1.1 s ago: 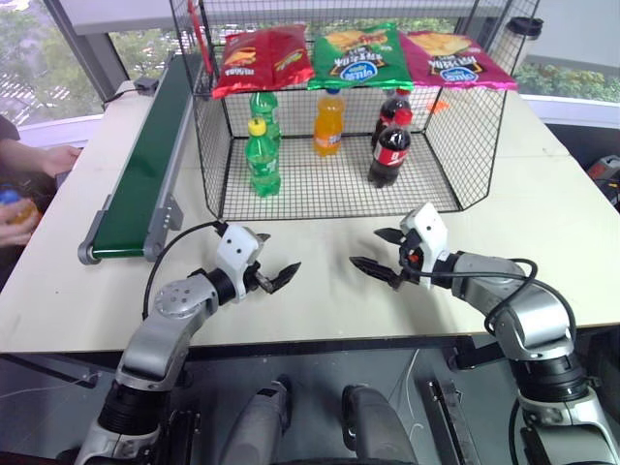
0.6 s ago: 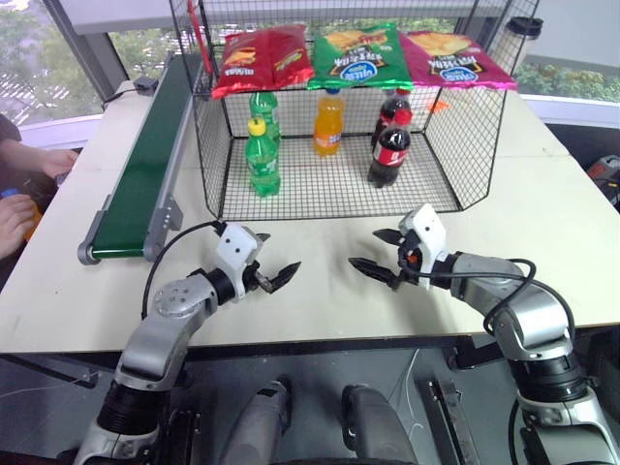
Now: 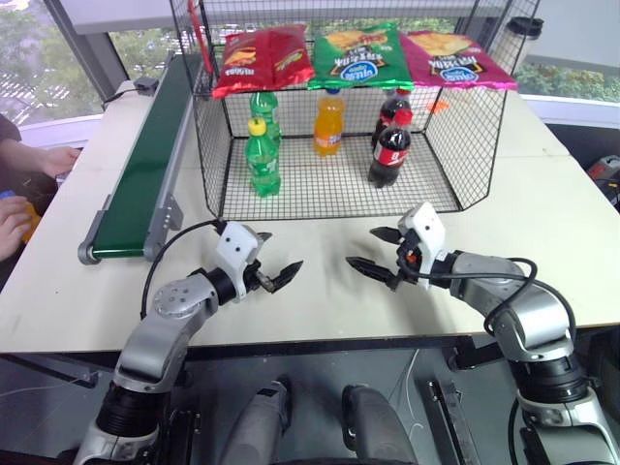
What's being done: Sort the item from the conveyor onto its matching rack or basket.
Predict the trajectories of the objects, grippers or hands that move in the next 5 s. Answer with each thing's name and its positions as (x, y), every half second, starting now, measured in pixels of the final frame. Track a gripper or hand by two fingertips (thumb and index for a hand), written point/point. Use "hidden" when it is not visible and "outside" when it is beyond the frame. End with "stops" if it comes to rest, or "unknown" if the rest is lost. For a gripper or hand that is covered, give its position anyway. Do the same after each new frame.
orange soda bottle with blue cap: (20, 218) (76, 122) (145, 62) (159, 68) (147, 91) (134, 117) (117, 152) (99, 189) (126, 198) (236, 184) (300, 222)
left gripper: (273, 233)/(304, 260) (219, 209)/(258, 229) (146, 197)/(192, 209) (118, 196)/(166, 206) (88, 209)/(139, 214) (60, 223)/(113, 222) (72, 218)/(123, 216) (82, 212)/(132, 213) (123, 204)/(172, 211) (234, 197)/(269, 213) (304, 231)/(325, 254)
right gripper: (345, 258)/(369, 231) (331, 259)/(351, 222) (317, 267)/(332, 224) (313, 272)/(325, 228) (311, 272)/(323, 228) (309, 270)/(321, 227) (309, 267)/(324, 227) (311, 268)/(325, 228) (312, 265)/(327, 224) (313, 254)/(330, 212) (314, 244)/(335, 203)
hand on the left: (24, 199)/(27, 205) (66, 98)/(83, 96) (127, 35)/(147, 28) (57, 172)/(71, 169) outside outside (4, 267)/(11, 266) (8, 259)/(18, 256) stops

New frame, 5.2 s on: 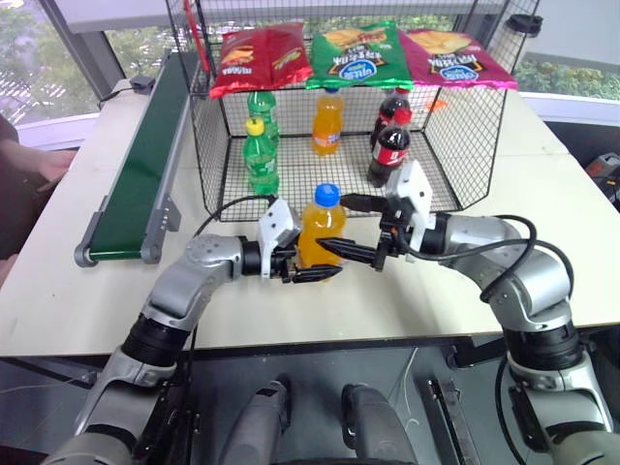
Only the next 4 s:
orange soda bottle with blue cap: (322, 234) (328, 224) (331, 214) (335, 183) (335, 168) (330, 167) stops
left gripper: (327, 242)/(343, 268) (328, 231)/(345, 262) (323, 217)/(342, 255) (287, 208)/(313, 238) (265, 209)/(298, 231) (265, 210)/(300, 230) (265, 210)/(302, 229) (268, 213)/(305, 230) (267, 218)/(303, 236)
right gripper: (315, 240)/(336, 200) (316, 229)/(337, 193) (318, 218)/(337, 190) (322, 182)/(342, 164) (322, 164)/(344, 150) (317, 163)/(341, 151) (312, 163)/(337, 151) (308, 166)/(342, 147) (335, 175)/(367, 153)

